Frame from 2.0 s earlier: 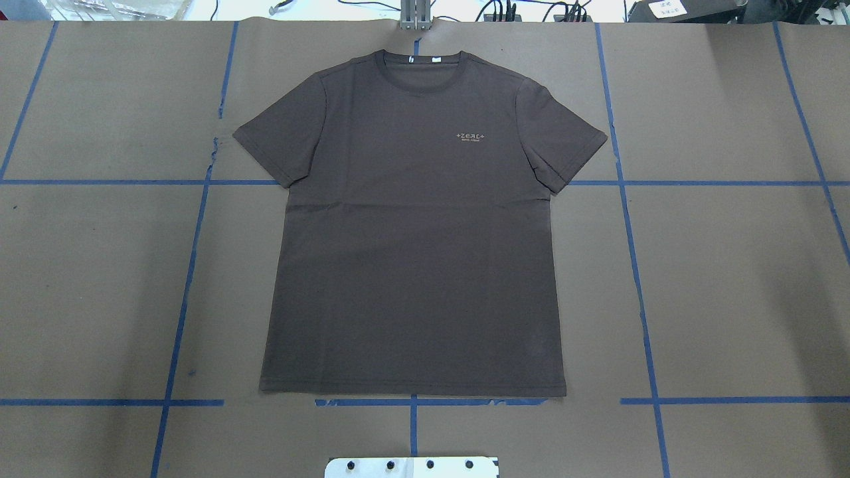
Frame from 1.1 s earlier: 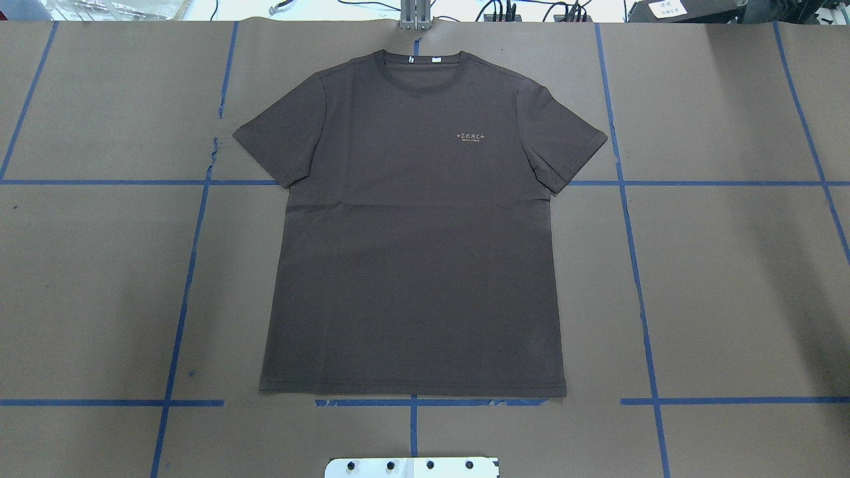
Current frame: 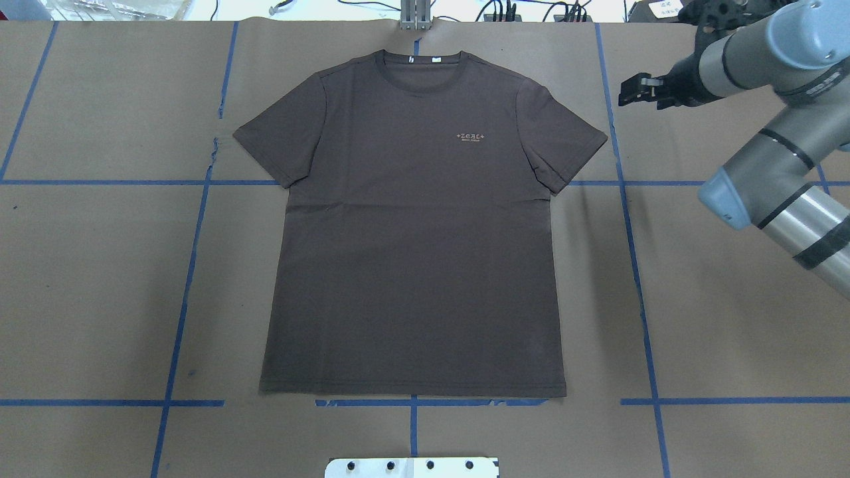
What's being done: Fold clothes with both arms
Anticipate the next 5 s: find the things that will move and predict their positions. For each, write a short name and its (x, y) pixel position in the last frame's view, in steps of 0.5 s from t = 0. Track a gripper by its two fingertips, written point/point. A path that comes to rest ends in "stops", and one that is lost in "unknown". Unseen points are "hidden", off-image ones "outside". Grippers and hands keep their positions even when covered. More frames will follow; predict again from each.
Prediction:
robot's left gripper: outside outside outside outside outside outside outside outside outside outside outside/(7, 92)
robot's right gripper: (619, 101)/(657, 104) (592, 123)/(621, 126) (588, 133)/(615, 135) (588, 137)/(615, 139) (586, 137)/(612, 138) (585, 136)/(606, 137) (581, 125)/(582, 125) (523, 115)/(524, 116) (478, 121)/(495, 124) (478, 101)/(524, 106) (601, 84)/(650, 81)

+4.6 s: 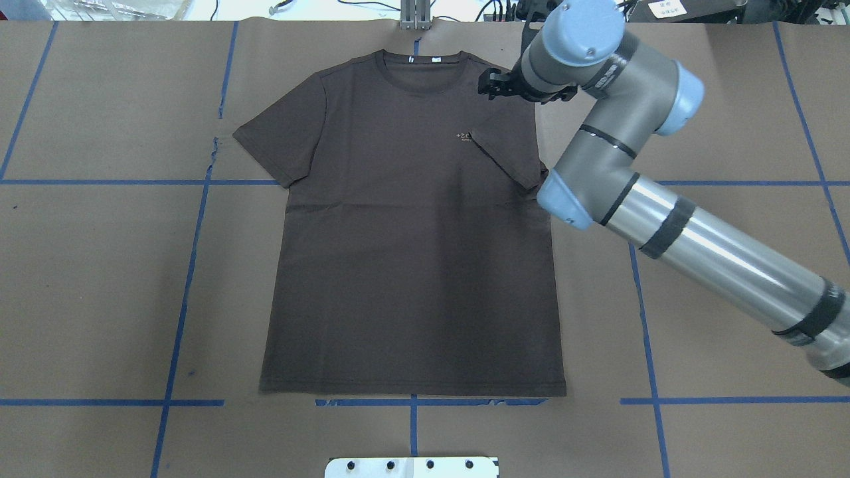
robot's left gripper: outside outside/(38, 86) (157, 95)/(194, 97) (220, 111)/(249, 111) (227, 122)/(252, 122) (228, 129)/(253, 129) (232, 132)/(253, 132) (249, 126)/(250, 126) (292, 114)/(293, 114) (330, 125)/(330, 125) (320, 125)/(347, 124)
robot's right gripper: (494, 95)/(542, 99) (635, 85)/(683, 80) (749, 101)/(797, 90) (764, 107)/(812, 96) (765, 109)/(814, 98) (765, 109)/(814, 98) (765, 109)/(814, 98) (765, 108)/(813, 97) (764, 107)/(812, 96) (762, 106)/(810, 95) (752, 106)/(801, 99)

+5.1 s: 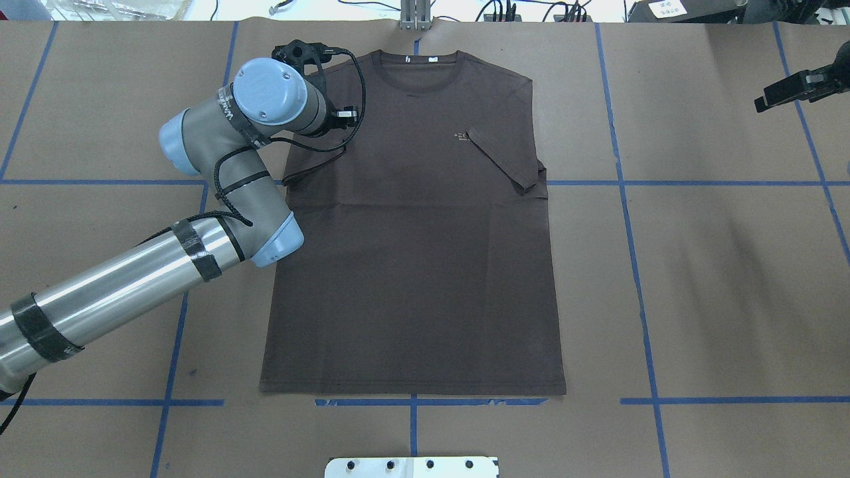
robot's left gripper: (314, 126)/(350, 125) (284, 172)/(332, 174) (273, 266)/(322, 265) (252, 333)/(299, 333) (255, 371)/(286, 370) (257, 386)/(284, 384) (271, 387)/(272, 386) (275, 384)/(276, 384) (279, 376)/(279, 375) (279, 368)/(280, 368) (278, 367)/(279, 367)
robot's right gripper: (734, 111)/(783, 110) (664, 189)/(714, 196) (596, 302)/(648, 313) (573, 344)/(626, 354) (572, 345)/(625, 356) (572, 345)/(625, 356) (572, 345)/(625, 356) (572, 352)/(617, 367) (562, 374)/(601, 386) (553, 383)/(586, 392) (553, 393)/(579, 399)

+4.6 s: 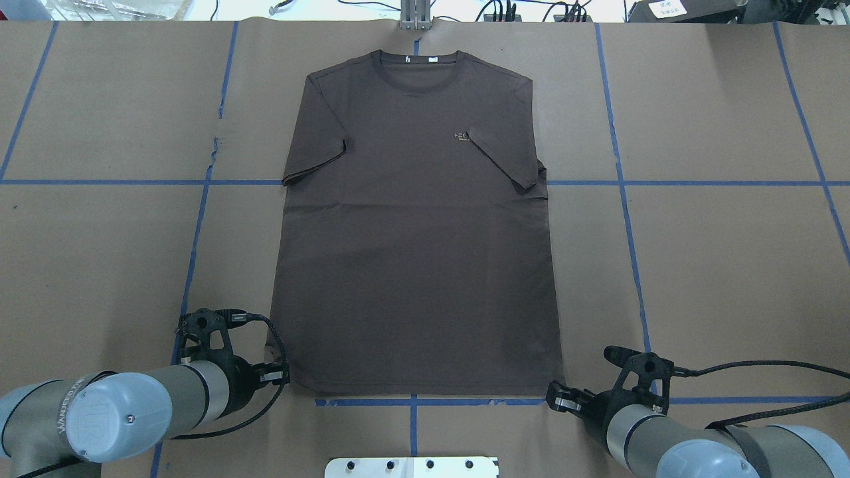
dark brown t-shirt: (414, 230) (414, 230) (414, 230) (415, 230) (416, 253) (412, 282) (406, 228) (409, 211) (408, 209) (402, 204) (401, 202)
robot's left gripper: (279, 368)/(280, 368) (278, 367)/(279, 367) (277, 367)/(278, 366) (277, 365)/(277, 365) (248, 390)/(248, 390) (234, 382)/(234, 382) (235, 234)/(236, 234) (258, 147)/(258, 147) (286, 124)/(286, 124) (281, 126)/(281, 126) (266, 131)/(277, 132)
robot's right gripper: (553, 386)/(584, 394) (552, 394)/(578, 400) (558, 397)/(560, 397) (561, 386)/(561, 386) (585, 388)/(585, 388) (608, 370)/(608, 370) (582, 240)/(582, 240) (558, 145)/(558, 145) (525, 121)/(525, 121) (528, 130)/(528, 130) (520, 129)/(534, 133)

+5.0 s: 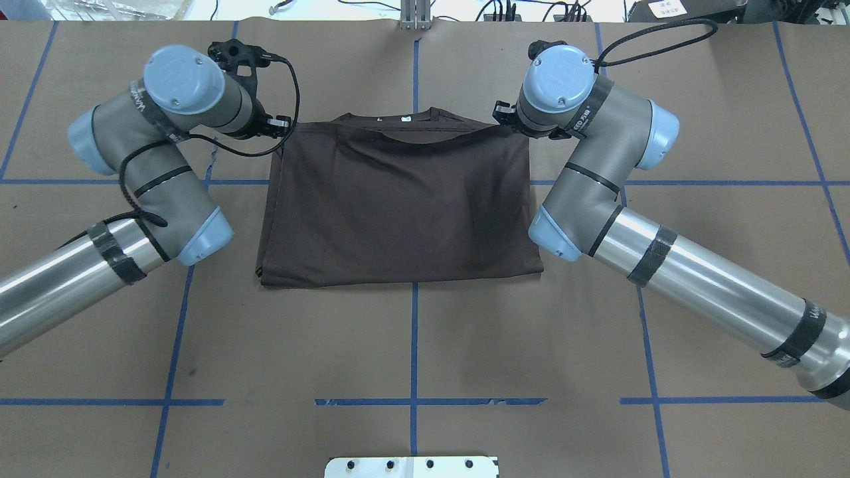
dark brown t-shirt: (401, 202) (401, 202) (401, 202) (401, 202) (401, 202) (401, 201) (374, 196) (340, 171) (309, 145) stops
robot's left gripper: (264, 132)/(276, 133) (203, 161)/(247, 168) (230, 242)/(265, 239) (255, 269)/(276, 265) (260, 275)/(277, 272) (264, 273)/(266, 273) (210, 206)/(211, 206) (205, 97)/(206, 97) (195, 52)/(198, 53) (173, 44)/(212, 55) (167, 45)/(213, 58)
robot's right gripper: (519, 129)/(535, 133) (509, 119)/(555, 128) (512, 120)/(559, 129) (513, 121)/(560, 130) (516, 123)/(563, 131) (517, 123)/(564, 132) (516, 122)/(563, 131) (515, 123)/(562, 132) (512, 137)/(561, 147) (457, 123)/(499, 136) (399, 123)/(435, 136)

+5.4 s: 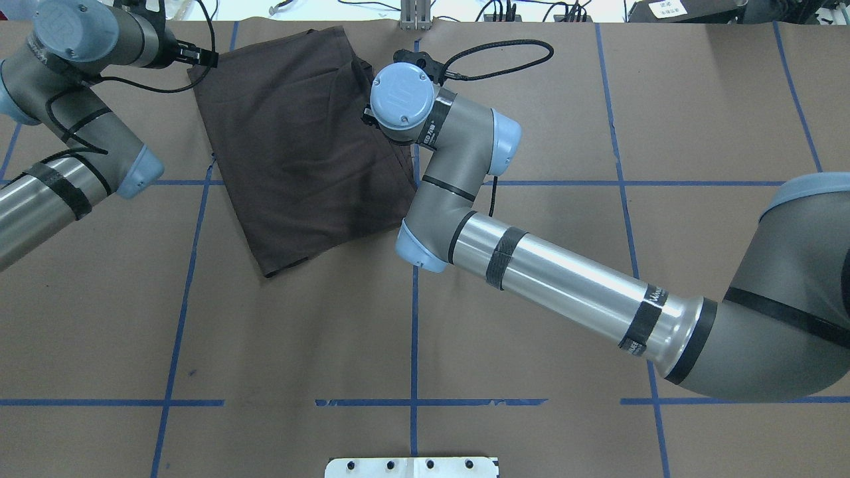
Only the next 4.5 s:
dark brown t-shirt: (307, 147) (307, 147) (307, 147) (307, 147) (307, 147) (310, 150) (340, 172) (370, 194) (402, 222) (414, 235)
robot's left gripper: (166, 46)/(212, 59) (164, 49)/(210, 62) (163, 50)/(209, 63) (162, 51)/(208, 64) (161, 51)/(207, 64) (161, 51)/(207, 64) (162, 50)/(208, 63) (171, 46)/(216, 59) (177, 47)/(222, 61) (199, 82)/(241, 92)
robot's right gripper: (385, 132)/(419, 143) (386, 143)/(417, 149) (390, 146)/(414, 150) (392, 149)/(414, 153) (394, 153)/(413, 156) (401, 154)/(402, 154) (400, 152)/(401, 152) (449, 205)/(450, 205) (500, 276)/(501, 275) (511, 291)/(537, 291)

